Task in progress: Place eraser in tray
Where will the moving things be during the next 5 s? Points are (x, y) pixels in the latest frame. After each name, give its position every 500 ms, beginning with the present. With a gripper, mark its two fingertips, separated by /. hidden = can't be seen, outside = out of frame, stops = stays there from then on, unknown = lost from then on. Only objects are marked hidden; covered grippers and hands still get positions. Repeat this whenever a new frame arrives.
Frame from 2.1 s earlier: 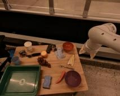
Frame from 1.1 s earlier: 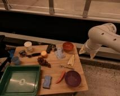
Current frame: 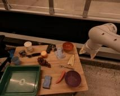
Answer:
robot's right gripper: (80, 53)/(93, 58) (78, 52)/(91, 56) (65, 44)/(77, 48) (51, 40)/(64, 43) (52, 40)/(64, 43) (47, 39)/(59, 41) (40, 42)/(51, 43) (42, 43)/(52, 44) (42, 43)/(52, 44) (44, 45)/(53, 46) (45, 49)/(54, 50)

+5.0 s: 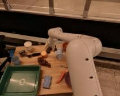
black eraser: (49, 49) (49, 49) (49, 49) (49, 49) (49, 49) (49, 49) (48, 48) (48, 48) (46, 48) (43, 49) (41, 51)
robot's right gripper: (45, 49)/(54, 50) (45, 49)/(54, 50) (45, 48)/(54, 50) (46, 48)/(54, 49) (45, 48)/(53, 50) (44, 49)/(52, 51) (45, 50)/(49, 51) (48, 51)/(48, 51) (46, 49)/(47, 49) (44, 47)/(45, 47) (42, 53)/(43, 53)

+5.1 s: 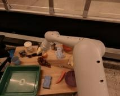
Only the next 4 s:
black eraser: (41, 51) (37, 56) (33, 62) (29, 67) (28, 68) (26, 72) (26, 75) (32, 74) (33, 77)
robot's right gripper: (42, 53)/(42, 53) (41, 53)/(42, 53) (37, 59)/(38, 59) (31, 69)/(32, 69) (31, 69)/(32, 69) (28, 74)/(29, 74) (27, 79)/(31, 76) (28, 78)/(39, 73) (27, 78)/(38, 72)

